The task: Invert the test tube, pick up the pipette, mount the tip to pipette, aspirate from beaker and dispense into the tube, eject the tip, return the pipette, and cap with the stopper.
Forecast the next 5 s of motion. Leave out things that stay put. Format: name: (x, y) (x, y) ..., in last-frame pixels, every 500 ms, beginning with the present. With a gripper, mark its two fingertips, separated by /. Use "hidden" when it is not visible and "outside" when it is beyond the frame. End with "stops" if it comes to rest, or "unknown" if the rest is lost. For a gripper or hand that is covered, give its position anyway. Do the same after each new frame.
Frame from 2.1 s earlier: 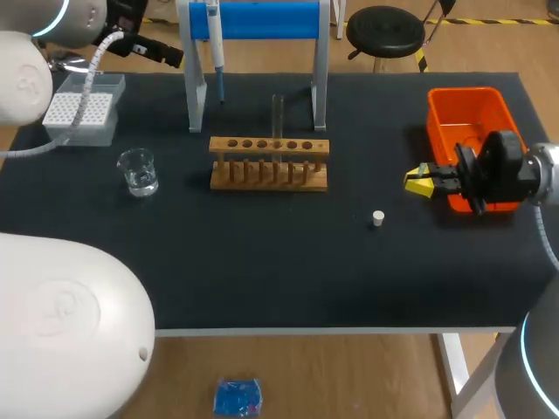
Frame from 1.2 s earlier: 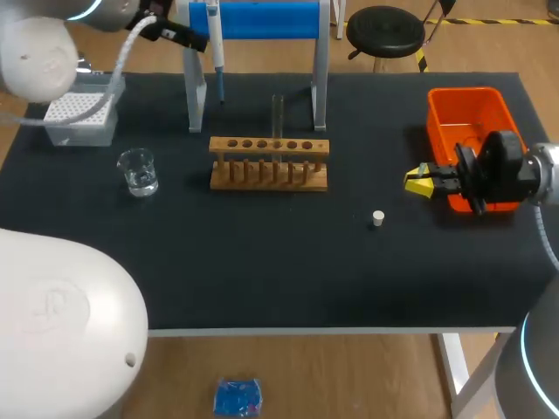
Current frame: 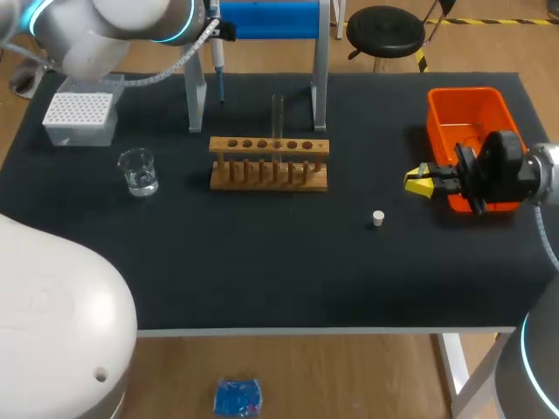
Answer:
white and blue pipette: (216, 42) (216, 42) (216, 42) (216, 42) (216, 42) (216, 42) (216, 42) (214, 37) (211, 24) (204, 15) (189, 13)
robot's left gripper: (185, 29)/(226, 32) (194, 23)/(235, 26) (196, 18)/(237, 21) (197, 19)/(238, 21) (197, 17)/(237, 19) (198, 18)/(237, 20) (210, 20)/(222, 20) (209, 16)/(220, 17) outside outside outside

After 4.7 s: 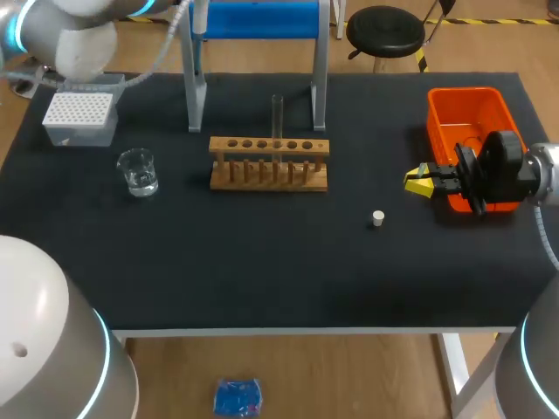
white and blue pipette: (200, 12) (182, 14) (180, 10) (205, 9) (246, 23) (273, 54) (290, 72) (288, 63) stops
translucent blue pipette tip: (420, 175) (420, 175) (420, 175) (420, 175) (420, 175) (420, 175) (420, 175) (420, 175) (420, 175) (390, 171) (340, 160)
robot's left gripper: outside outside outside outside outside (298, 24)/(300, 34) (298, 41)/(302, 51) (299, 31)/(302, 40) stops
robot's right gripper: (403, 183)/(402, 180) (403, 183)/(402, 180) (403, 183)/(402, 180) (403, 183)/(402, 180) (403, 183)/(402, 180) (403, 183)/(402, 180) (403, 183)/(402, 180) (403, 183)/(402, 180) (403, 183)/(402, 180) (379, 179)/(378, 177) (323, 169)/(323, 166)

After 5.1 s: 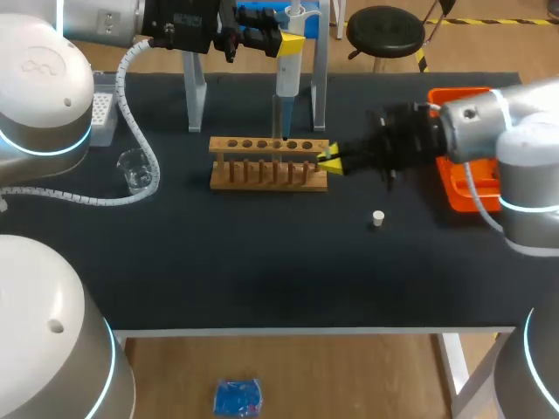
translucent blue pipette tip: (329, 158) (293, 152) (291, 151) (289, 150) stops
robot's right gripper: (314, 166)/(313, 163) (279, 159)/(279, 156) (274, 154)/(273, 151) (275, 157)/(274, 154) (274, 156)/(273, 153) (274, 151)/(274, 149) (273, 151)/(273, 148) (274, 148)/(274, 146) (275, 144)/(275, 142) (276, 142)/(275, 134) (288, 173)/(285, 134)

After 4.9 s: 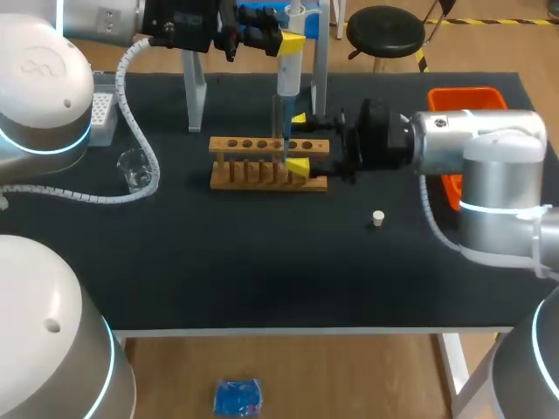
white and blue pipette: (290, 62) (290, 62) (290, 62) (289, 62) (222, 65) (161, 68) (130, 72) (117, 72) stops
translucent blue pipette tip: (286, 149) (286, 149) (286, 149) (285, 149) (227, 148) (176, 148) (150, 148) (139, 147) stops
robot's left gripper: (300, 29)/(304, 39) (300, 29)/(304, 39) (300, 29)/(304, 39) (299, 30)/(303, 40) (237, 35)/(240, 46) (155, 42)/(155, 52) (120, 44)/(120, 54) stops
robot's right gripper: (282, 161)/(280, 129) (316, 196)/(312, 155) (317, 197)/(313, 156) (317, 197)/(313, 156) (317, 197)/(313, 156) (317, 197)/(313, 156) (317, 197)/(313, 156) (318, 197)/(313, 156) (318, 197)/(313, 156) (298, 197)/(297, 155) (243, 198)/(249, 159)

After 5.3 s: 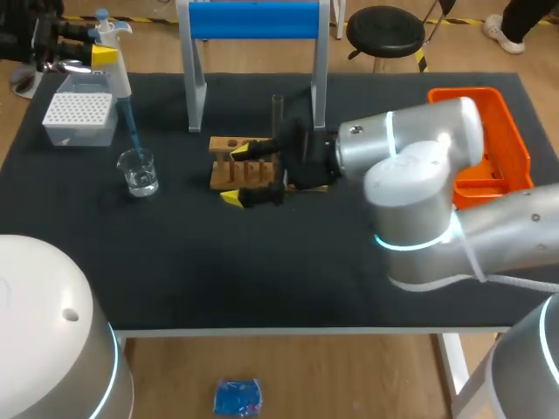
white and blue pipette: (116, 72) (116, 72) (116, 72) (116, 72) (116, 72) (116, 72) (116, 72) (116, 79) (116, 87) (120, 94) (122, 99)
translucent blue pipette tip: (137, 147) (137, 147) (137, 147) (137, 147) (137, 147) (137, 147) (136, 147) (138, 150) (137, 155) (141, 159) (141, 163)
robot's left gripper: (118, 43)/(118, 52) (119, 43)/(118, 52) (119, 43)/(118, 52) (119, 43)/(118, 52) (119, 43)/(118, 52) (119, 43)/(118, 52) (118, 44)/(117, 53) (118, 51)/(118, 61) (118, 60)/(118, 69) (123, 68)/(123, 77) (125, 74)/(125, 83)
robot's right gripper: (219, 196)/(228, 160) (189, 209)/(202, 173) (173, 217)/(188, 182) (166, 218)/(183, 183) stops

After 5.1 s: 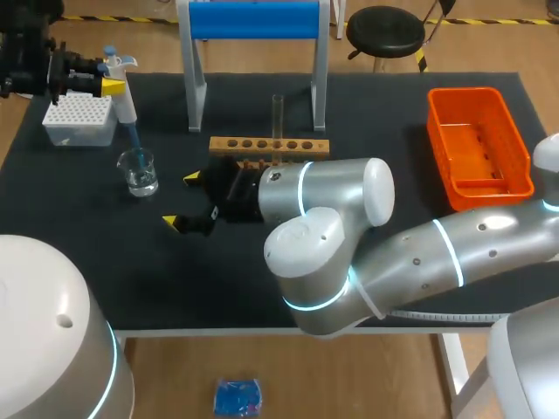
robot's right gripper: (163, 219)/(182, 185) (163, 219)/(181, 185) (163, 219)/(181, 185) (163, 219)/(181, 185) (163, 219)/(181, 185) (162, 211)/(181, 175) (161, 172)/(185, 131) (175, 128)/(198, 81) (187, 93)/(208, 44) (181, 80)/(195, 31) (162, 66)/(173, 21)

